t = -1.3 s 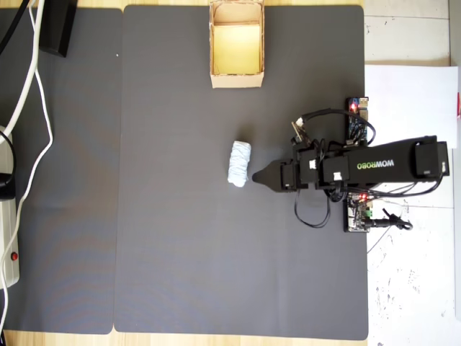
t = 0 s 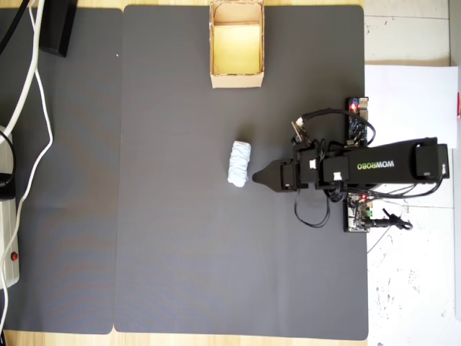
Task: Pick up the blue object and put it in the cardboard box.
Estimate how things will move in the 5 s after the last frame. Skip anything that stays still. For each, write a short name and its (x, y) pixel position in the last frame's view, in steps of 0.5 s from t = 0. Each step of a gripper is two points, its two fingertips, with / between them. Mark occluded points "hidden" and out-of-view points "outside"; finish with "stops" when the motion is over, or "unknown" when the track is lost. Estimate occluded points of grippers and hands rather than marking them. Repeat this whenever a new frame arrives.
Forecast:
light blue yarn spool: (239, 164) (239, 164) (239, 164) (239, 164) (239, 164) (239, 164) (238, 163) (237, 163) (237, 158) (236, 147) (237, 130)
black robot gripper: (253, 177)/(254, 178) (253, 177)/(254, 178) (252, 176)/(254, 177) (249, 174)/(251, 174) (242, 167)/(256, 169) (236, 163)/(257, 165) (233, 162)/(252, 164) (230, 161)/(246, 163) (228, 156)/(242, 159) (228, 144)/(240, 148) (230, 126)/(239, 131)

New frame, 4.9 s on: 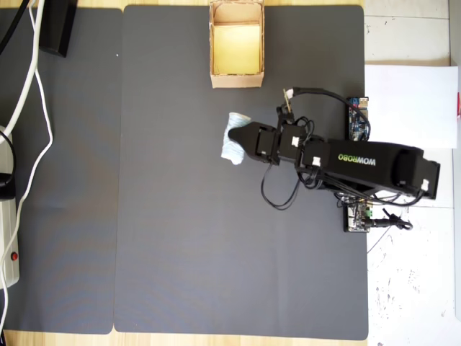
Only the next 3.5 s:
light blue yarn spool: (236, 138) (238, 91) (233, 33) (235, 31) (235, 37) stops
black robot gripper: (228, 134)/(238, 139) (232, 84)/(240, 93) (230, 23)/(237, 36) (230, 17)/(237, 39) (226, 50)/(234, 73) (228, 109)/(236, 123) (243, 148)/(247, 153) (251, 171)/(253, 172)

